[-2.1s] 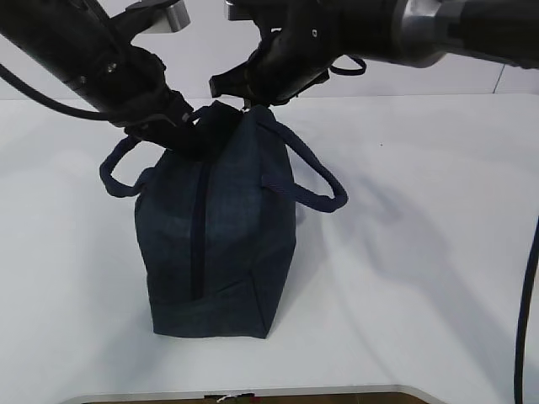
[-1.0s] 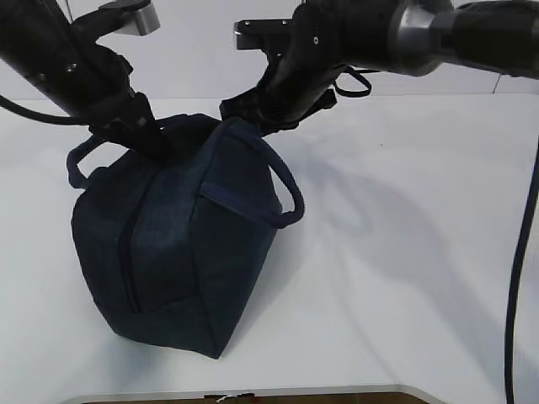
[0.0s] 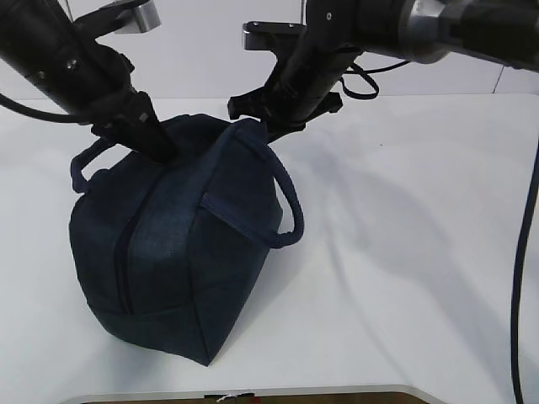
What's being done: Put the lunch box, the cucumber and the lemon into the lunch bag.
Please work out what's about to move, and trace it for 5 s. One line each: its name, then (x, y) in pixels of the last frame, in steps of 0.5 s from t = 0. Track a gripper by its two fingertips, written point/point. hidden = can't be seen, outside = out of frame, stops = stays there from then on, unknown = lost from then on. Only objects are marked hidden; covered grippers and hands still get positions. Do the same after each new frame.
robot's left gripper: (176, 158)/(176, 158) (162, 92)/(183, 96) (173, 81)/(193, 84) (193, 100)/(212, 103) (203, 107)/(222, 108) (205, 109)/(222, 110) (205, 112)/(222, 113) (215, 135)/(231, 136) (221, 140)/(223, 140) stops
robot's right gripper: (268, 139)/(268, 139) (264, 133)/(264, 133) (261, 135)/(261, 135) (260, 135)/(261, 135) (260, 134)/(261, 134) (259, 132)/(260, 132) (259, 131)/(259, 131) (259, 131)/(259, 131) (259, 130)/(259, 129) (269, 139)/(270, 139) (266, 150)/(267, 150)

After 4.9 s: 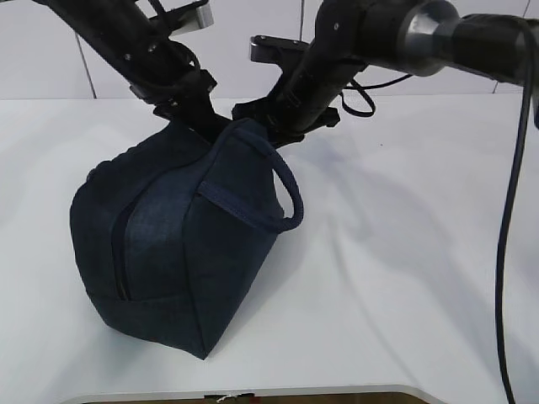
robot's left gripper: (222, 138)/(224, 138) (222, 138)/(223, 138) (221, 137)/(222, 137) (220, 137)/(224, 138) (208, 126)/(225, 128) (176, 97)/(196, 99) (112, 31)/(139, 32) outside outside stops
robot's right gripper: (266, 149)/(266, 149) (264, 153)/(264, 153) (259, 146)/(269, 146) (257, 123)/(285, 122) (273, 88)/(302, 85) (307, 61)/(337, 52) (324, 26)/(358, 17) (403, 23)/(443, 12) (502, 144)/outside outside outside

